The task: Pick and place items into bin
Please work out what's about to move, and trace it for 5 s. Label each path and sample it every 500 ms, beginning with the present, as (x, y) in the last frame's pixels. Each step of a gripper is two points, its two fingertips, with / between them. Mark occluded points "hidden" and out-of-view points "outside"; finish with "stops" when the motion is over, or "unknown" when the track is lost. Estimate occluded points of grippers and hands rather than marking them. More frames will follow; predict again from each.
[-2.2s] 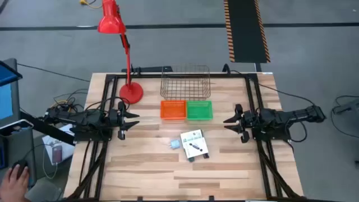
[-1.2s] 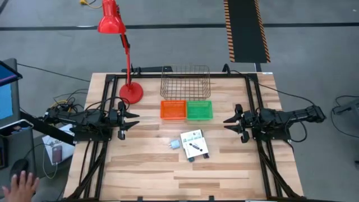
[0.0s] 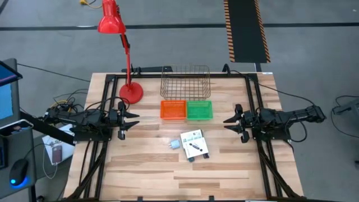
robot's right gripper: (224, 126)/(223, 122) (224, 126)/(223, 122) (224, 126)/(223, 122) (224, 126)/(223, 122) (224, 126)/(223, 122) (225, 122)/(224, 120) (222, 128)/(221, 128) (221, 136)/(221, 136) (220, 140)/(222, 139) (217, 144)/(219, 144) (212, 147)/(214, 146)

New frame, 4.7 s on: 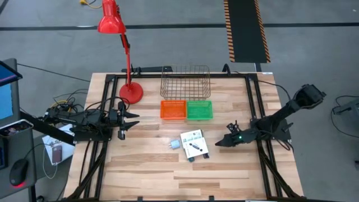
robot's right gripper: (215, 145)/(217, 145) (210, 148)/(212, 148) (207, 149)/(209, 149) (207, 149)/(209, 149) (206, 149)/(208, 149) (205, 150)/(208, 149) (205, 149)/(208, 149) (205, 149)/(208, 149) (204, 149)/(207, 149) (203, 151)/(206, 151) (201, 152)/(203, 153)

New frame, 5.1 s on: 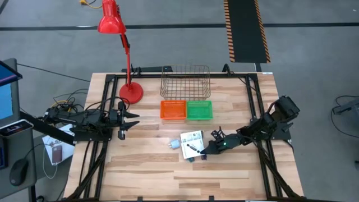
white card package with black stylus picture: (193, 149) (193, 149) (192, 149) (193, 148) (193, 146) (195, 136) (198, 125) (200, 116) (202, 110) stops
robot's right gripper: (201, 153)/(203, 153) (201, 153)/(202, 153) (202, 153)/(202, 153) (202, 153)/(202, 153) (202, 151)/(202, 151) (203, 142)/(203, 142) (209, 125)/(210, 125) (211, 119)/(211, 119) (210, 114)/(210, 114) stops

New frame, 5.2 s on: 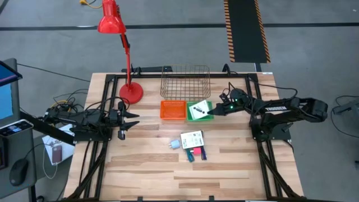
robot's right gripper: (207, 113)/(208, 113) (207, 112)/(208, 112) (207, 112)/(208, 112) (206, 112)/(208, 112) (206, 113)/(208, 113) (207, 115)/(209, 115) (208, 117)/(210, 116) (208, 123)/(210, 123) (208, 139)/(211, 138) (208, 140)/(211, 138) (203, 131)/(205, 129)

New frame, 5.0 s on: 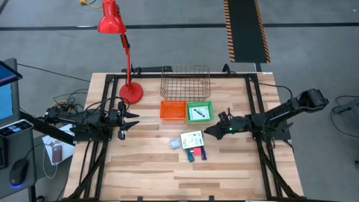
robot's left gripper: (139, 117)/(140, 121) (139, 116)/(139, 121) (139, 116)/(139, 121) (139, 115)/(139, 120) (142, 115)/(142, 121) (156, 121)/(156, 126) (171, 131)/(171, 136) (179, 134)/(179, 139) (174, 139)/(174, 143) (176, 138)/(175, 142) (185, 137)/(183, 139)
robot's right gripper: (203, 131)/(205, 129) (203, 132)/(203, 127) (208, 138)/(207, 131) (208, 138)/(208, 131) (208, 137)/(209, 131) (210, 137)/(212, 133) (211, 136)/(213, 133) (211, 137)/(214, 135) stops

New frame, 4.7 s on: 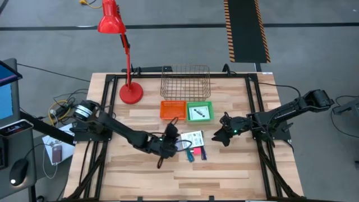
robot's left gripper: (181, 135)/(179, 138) (183, 137)/(180, 139) (183, 140)/(180, 142) (183, 144)/(183, 144) (178, 145)/(178, 145) (178, 142)/(178, 142) (179, 142)/(179, 142) stops

